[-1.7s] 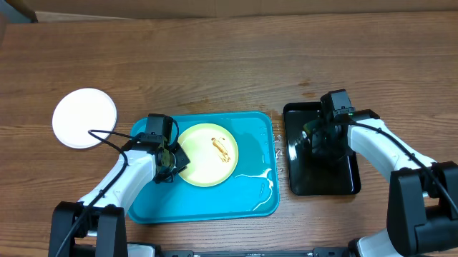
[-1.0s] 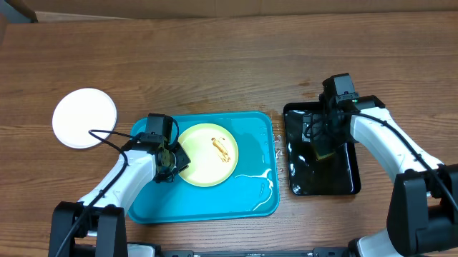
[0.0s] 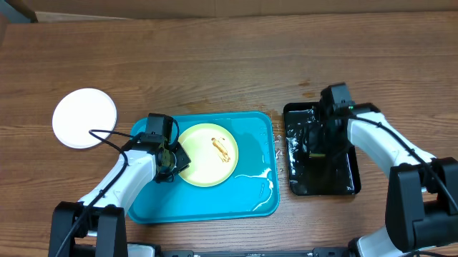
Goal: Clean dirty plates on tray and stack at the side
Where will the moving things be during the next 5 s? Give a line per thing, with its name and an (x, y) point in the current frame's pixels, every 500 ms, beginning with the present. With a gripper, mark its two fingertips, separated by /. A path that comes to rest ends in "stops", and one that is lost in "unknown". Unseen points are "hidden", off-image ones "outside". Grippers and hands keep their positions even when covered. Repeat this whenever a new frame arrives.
yellow plate: (207, 155) (207, 155) (207, 155) (208, 153) (209, 151) (209, 151) (213, 152) (217, 153) stops
green and yellow sponge: (317, 143) (317, 144) (318, 144) (322, 141) (326, 146) (325, 147) (289, 142) (254, 137) (237, 139) (229, 143) (219, 142)
robot's left gripper: (176, 169)/(183, 164) (175, 169)/(186, 162) (176, 168)/(183, 164) (179, 167)/(180, 166) (181, 166)/(181, 166) (181, 166)/(181, 166) (181, 166)/(181, 166) (188, 169)/(193, 166) stops
robot's right gripper: (304, 147)/(326, 147) (301, 141)/(332, 142) (315, 144)/(316, 144) (323, 141)/(323, 141) (326, 142)/(326, 142) (326, 142)/(327, 142) (311, 138)/(311, 138) (257, 128)/(257, 128) (239, 134)/(239, 134) (236, 140)/(236, 140) (210, 155)/(210, 155)

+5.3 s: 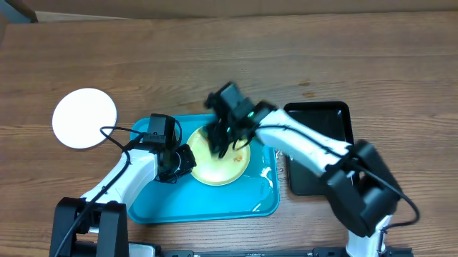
yellow plate: (218, 153) (218, 154) (218, 154) (218, 154) (218, 155) (213, 158) (194, 132) (207, 120) (204, 121) (202, 122) (121, 111)
green and yellow sponge: (213, 138) (222, 145) (231, 151) (251, 147) (274, 139) (318, 149) (320, 153) stops
robot's left gripper: (190, 168)/(191, 168) (190, 168)/(190, 168) (190, 168)/(191, 168) (190, 168)/(190, 168) (190, 168)/(190, 168) (182, 168)/(182, 168) (159, 138)/(159, 138) (179, 125)/(179, 125) (184, 120)/(184, 120) (167, 122)/(167, 122) (76, 134)/(76, 133)
robot's right gripper: (214, 135)/(214, 135) (232, 148)/(232, 148) (235, 152)/(235, 152) (209, 166)/(209, 166) (245, 118)/(245, 118) (320, 146)/(320, 146) (309, 152)/(336, 155) (311, 145)/(343, 152) (310, 143)/(342, 149) (309, 142)/(341, 148) (309, 149)/(338, 154)

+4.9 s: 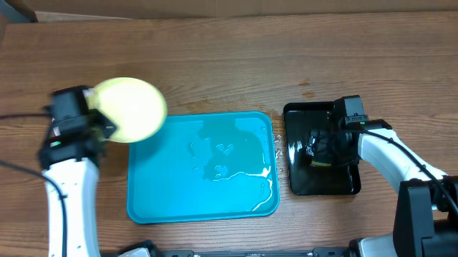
yellow plate: (129, 110) (89, 115) (84, 120) stops
green and yellow sponge: (322, 153) (322, 153) (321, 152) (320, 151) (324, 152) (321, 151) (319, 147) (317, 148) (318, 146) (319, 143) (315, 139)
robot's left gripper: (93, 130)/(93, 130) (58, 142)/(58, 142) (58, 148)/(77, 119) (132, 156)/(152, 130) (167, 168)/(196, 154) (172, 166)/(201, 154) (172, 161)/(202, 150) stops
robot's right gripper: (309, 149)/(338, 154) (309, 149)/(338, 154) (309, 149)/(338, 154) (315, 154)/(329, 157) (309, 144)/(330, 148) (315, 141)/(324, 143) (318, 138)/(320, 139) (310, 139)/(326, 140) (313, 135)/(329, 135) (307, 139)/(335, 140) (316, 155)/(317, 154)

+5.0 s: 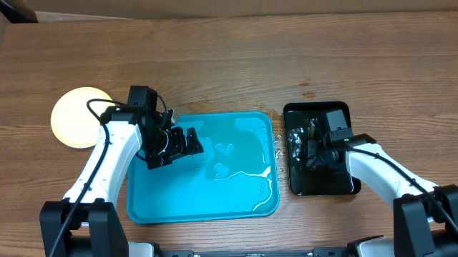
robot's right gripper: (316, 155)/(317, 154) (307, 153)/(325, 153) (299, 137)/(332, 137) (304, 130)/(326, 130) (304, 125)/(338, 125) (307, 105)/(344, 106) (307, 106)/(344, 106) (321, 93)/(362, 95) (419, 121)/outside (400, 125)/(450, 126) (366, 136)/(408, 135)

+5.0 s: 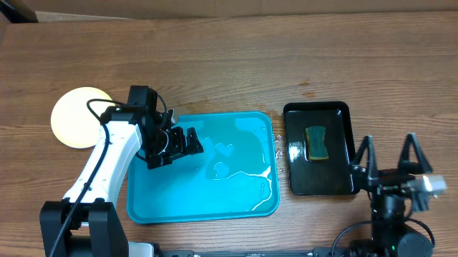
robot's left gripper: (172, 161)/(202, 150) (172, 161)/(202, 150) (172, 161)/(202, 150) (172, 161)/(202, 150) (172, 161)/(202, 150) (161, 146)/(194, 141) (143, 164)/(183, 172) (135, 188)/(176, 197) (124, 145)/(168, 158) (111, 140)/(150, 140) (129, 152)/(165, 149)
robot's right gripper: (366, 136)/(408, 135) (334, 146)/(371, 145) (331, 148)/(371, 143) stops

